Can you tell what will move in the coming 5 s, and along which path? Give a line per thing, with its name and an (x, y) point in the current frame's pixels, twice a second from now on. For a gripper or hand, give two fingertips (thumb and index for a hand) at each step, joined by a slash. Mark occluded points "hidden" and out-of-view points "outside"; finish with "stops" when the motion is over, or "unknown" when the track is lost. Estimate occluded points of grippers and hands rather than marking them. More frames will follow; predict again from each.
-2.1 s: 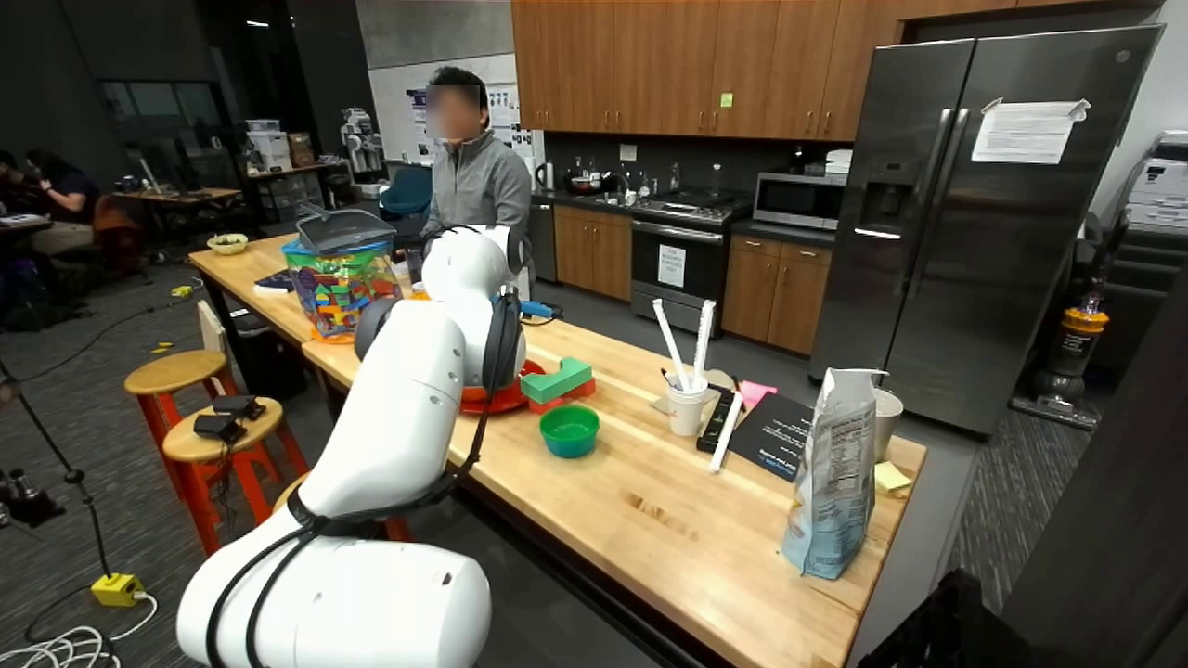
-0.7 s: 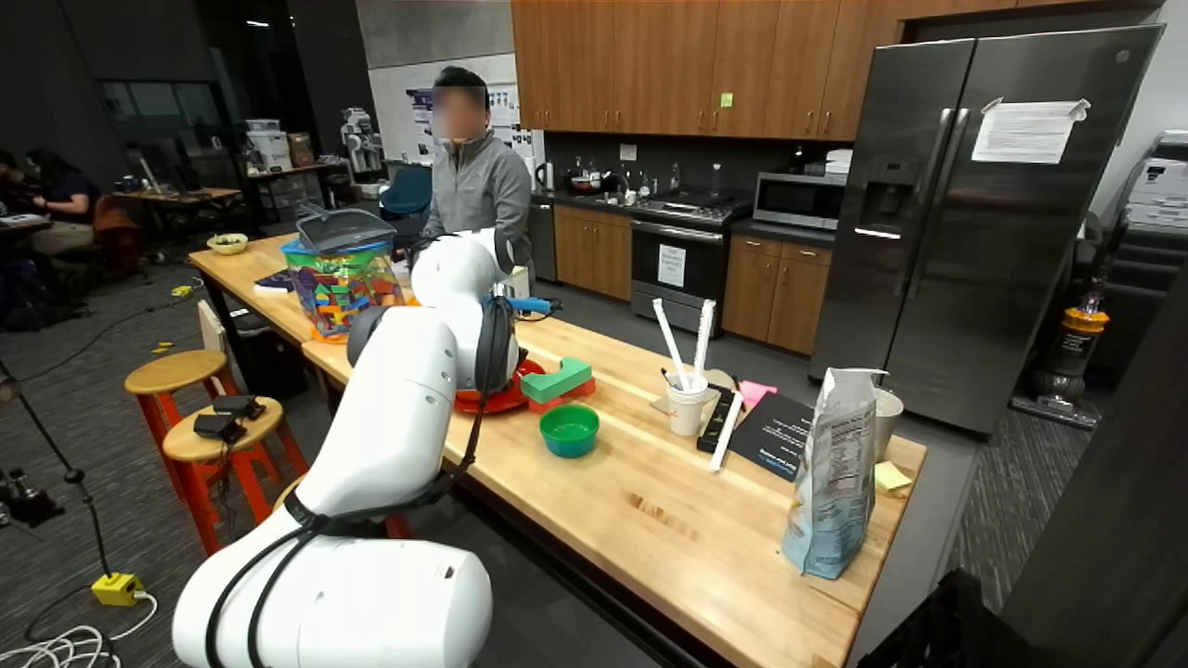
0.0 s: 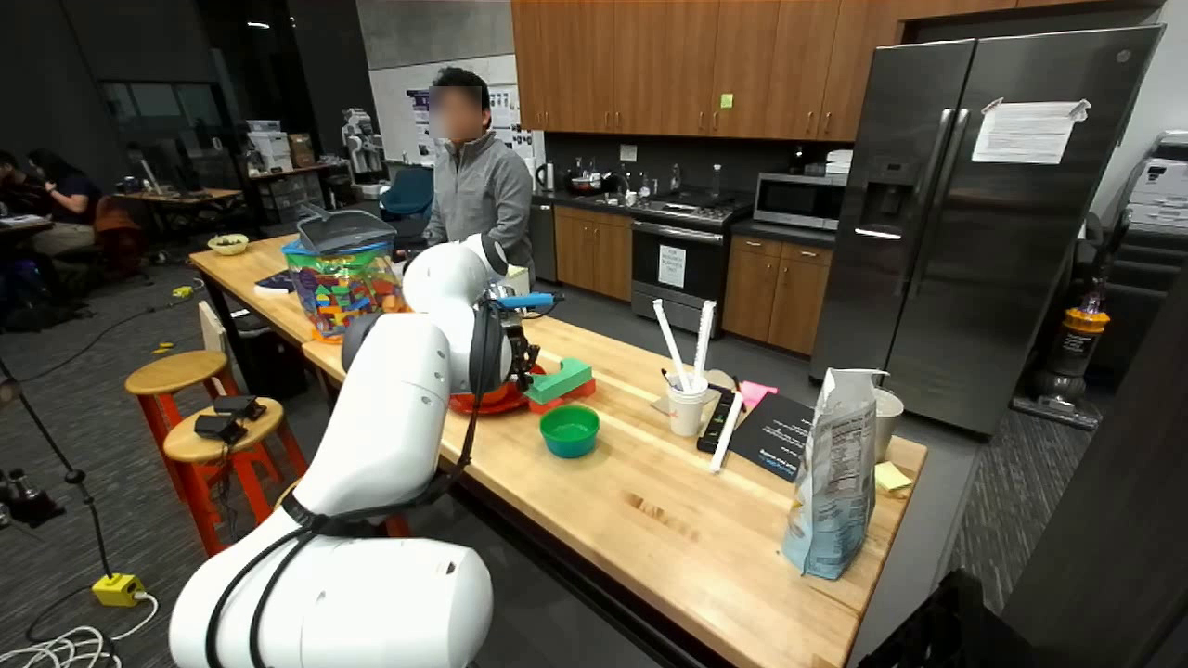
gripper: (526, 390)/(524, 390) (561, 374)/(560, 374) (558, 376)/(557, 377) (555, 385)/(554, 385) (553, 387)/(552, 388) (542, 395)/(541, 395) (521, 405)/(520, 405) (524, 406)/(523, 406) (529, 404)/(528, 404) (541, 398)/(539, 398) (548, 393)/(547, 393)

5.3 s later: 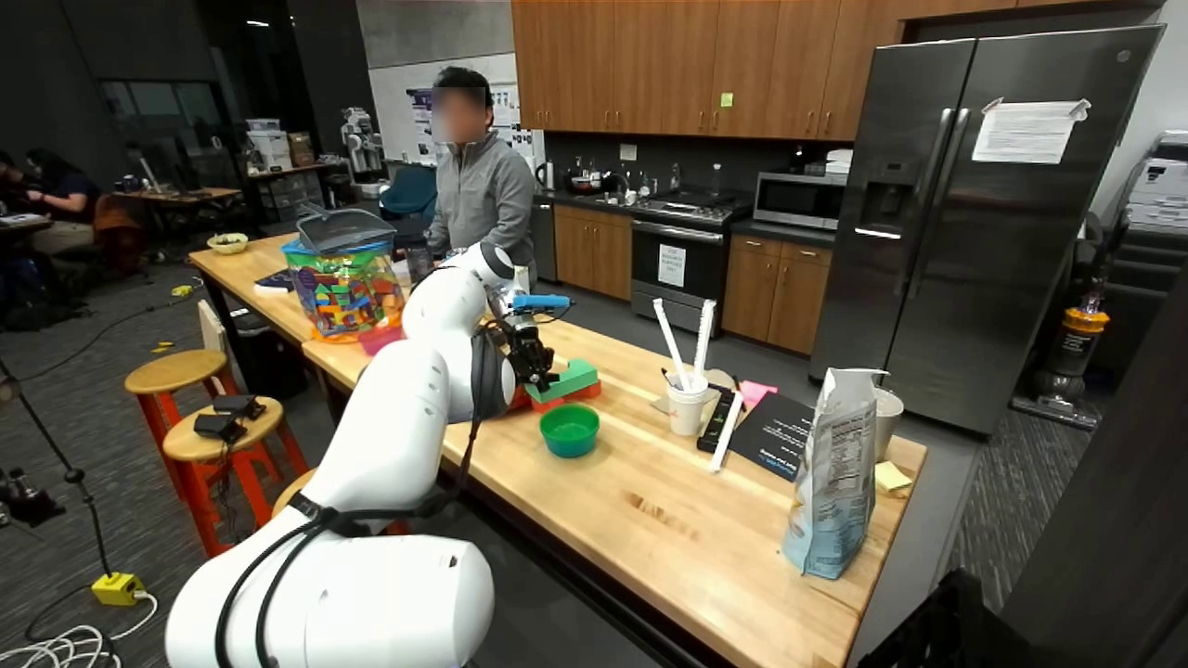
gripper: (546, 390)/(545, 391) (543, 387)/(541, 387) (548, 372)/(547, 372) (557, 366)/(556, 367) (556, 377)/(555, 377) (551, 385)/(550, 386) (537, 407)/(535, 407) (533, 413)/(531, 413) (546, 402)/(545, 402) (555, 386)/(554, 387) (556, 378)/(555, 378)

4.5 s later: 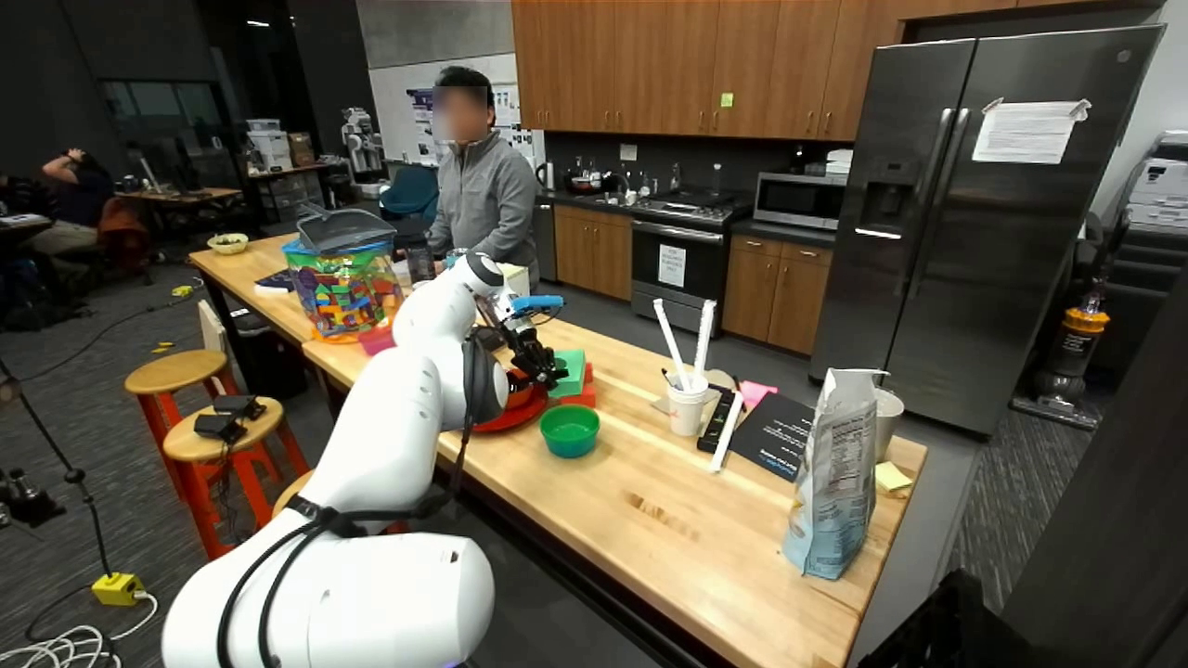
gripper: (555, 387)/(554, 387) (556, 378)/(555, 379) (557, 372)/(556, 373) (562, 369)/(561, 369) (568, 359)/(567, 360) (570, 362)/(569, 362) (567, 374)/(566, 375) (556, 395)/(555, 395) (542, 412)/(541, 411) stops

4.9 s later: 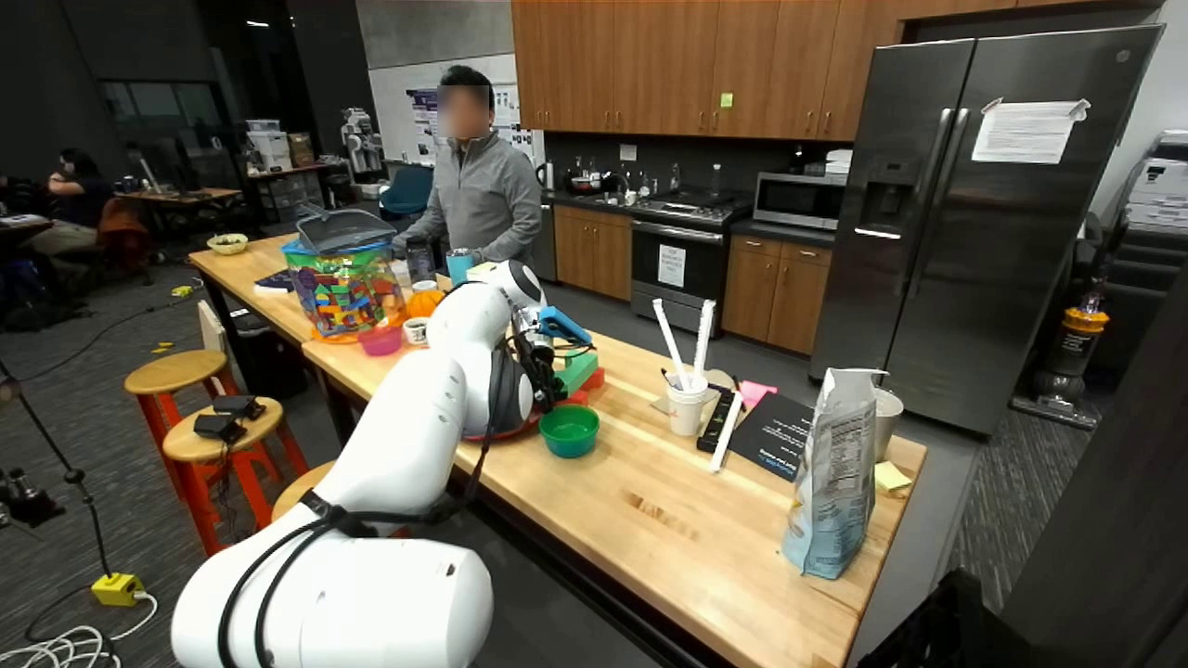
black ladle: (531, 399) (533, 397) (538, 376) (539, 359) (541, 358) (543, 367) (544, 377) (534, 387) stops
gripper: (547, 411)/(546, 411) (550, 409)/(549, 409) (567, 385)/(566, 385) (566, 356)/(565, 356) (569, 357)/(568, 358) (573, 369)/(572, 370) (569, 379)/(568, 379) (554, 393)/(553, 393) (545, 404)/(543, 403) (541, 410)/(540, 410) (555, 397)/(553, 397)

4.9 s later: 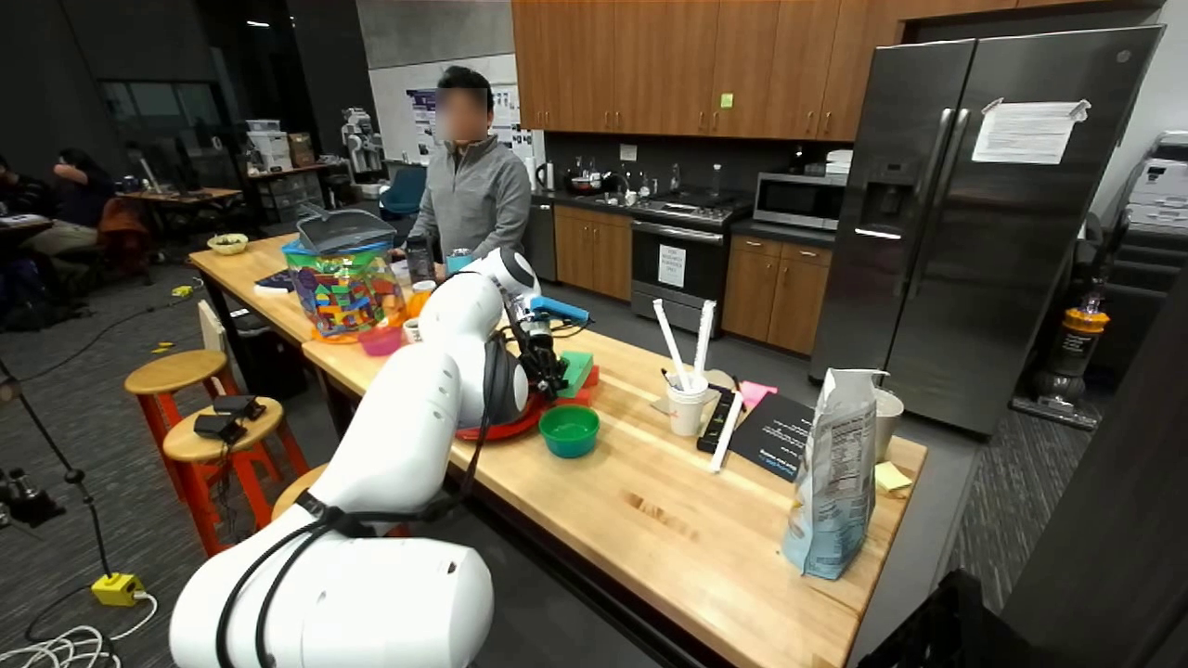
gripper: (553, 399)/(552, 399) (555, 384)/(553, 384) (560, 376)/(559, 376) (566, 377)/(564, 377) (567, 384)/(566, 384) (568, 386)/(567, 386) (566, 396)/(565, 396) (551, 406)/(550, 405) (549, 410)/(548, 409) (564, 404)/(563, 404) (569, 386)/(568, 386)

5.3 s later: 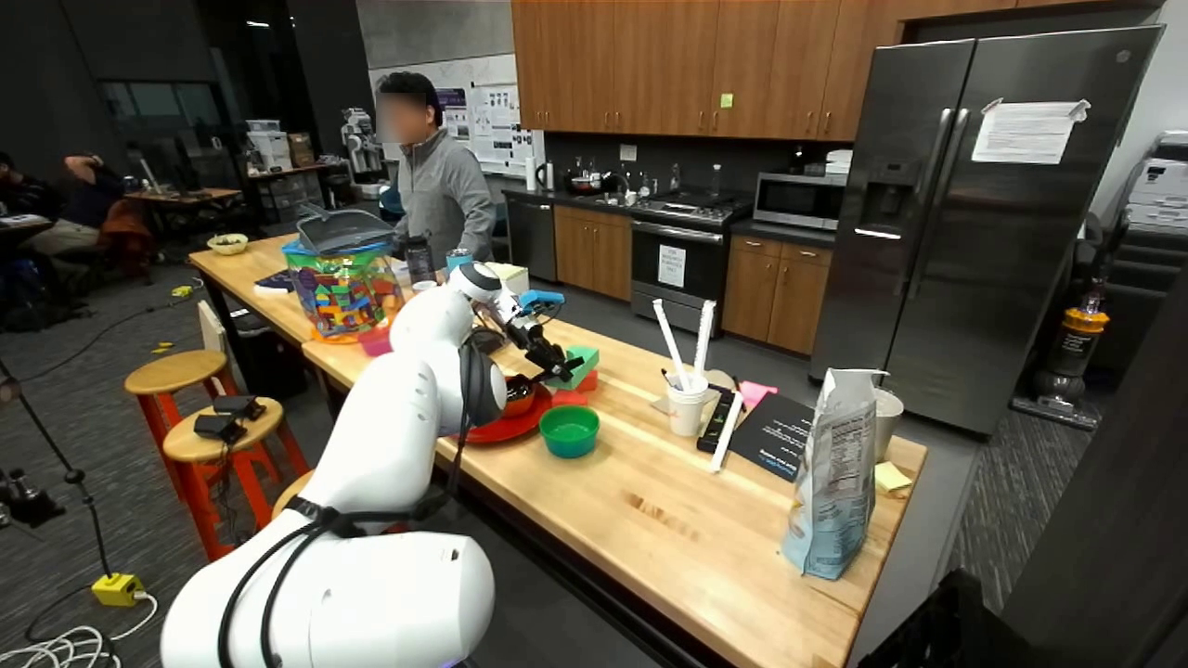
black ladle: (542, 377) (536, 363) (535, 354) (538, 356) (542, 363) (541, 371) (538, 380) (533, 389) (523, 399) stops
person's hand: outside outside outside (403, 191)/(397, 178) (407, 236)/(397, 232) outside outside outside outside (402, 222)/(392, 222) (412, 212)/(403, 217)
gripper: (571, 377)/(570, 377) (566, 361)/(565, 362) (564, 353)/(563, 353) (567, 355)/(566, 355) (570, 361)/(569, 362) (569, 368)/(568, 368) (567, 380)/(566, 380) (559, 397)/(558, 397) (542, 411)/(540, 410) stops

